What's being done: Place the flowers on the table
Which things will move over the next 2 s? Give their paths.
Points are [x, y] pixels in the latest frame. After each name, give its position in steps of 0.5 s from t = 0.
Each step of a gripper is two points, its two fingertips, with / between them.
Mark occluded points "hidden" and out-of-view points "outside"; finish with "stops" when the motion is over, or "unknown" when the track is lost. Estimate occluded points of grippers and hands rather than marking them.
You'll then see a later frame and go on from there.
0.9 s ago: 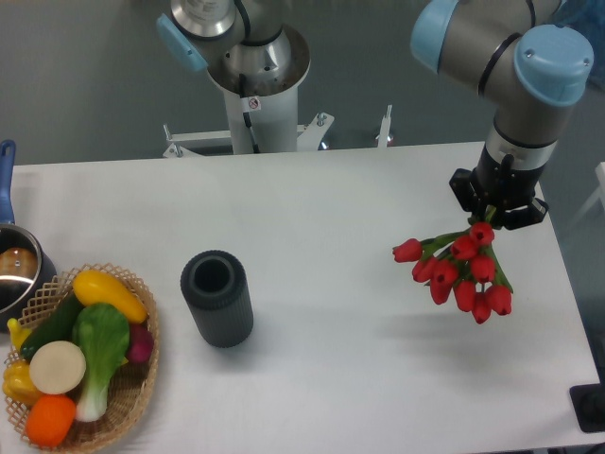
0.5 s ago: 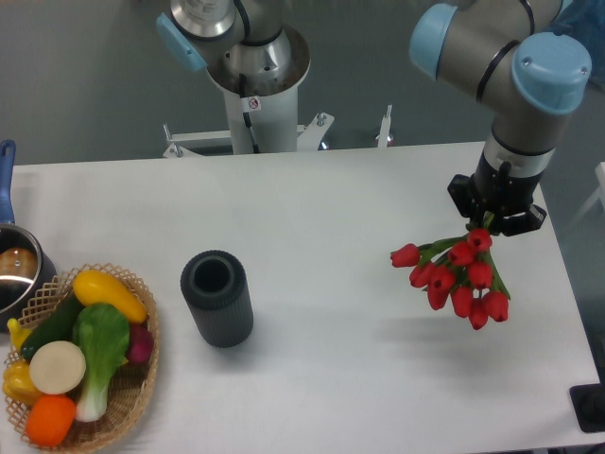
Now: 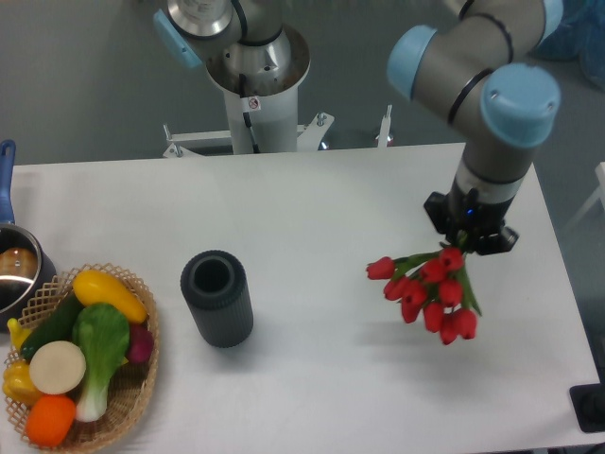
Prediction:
bunch of red tulips: [430, 288] [380, 309] [368, 326] [364, 330] [364, 330]
gripper: [461, 254]/[455, 251] [411, 277]/[406, 274] [393, 292]/[384, 286] [425, 314]/[378, 284] [474, 318]/[420, 293]

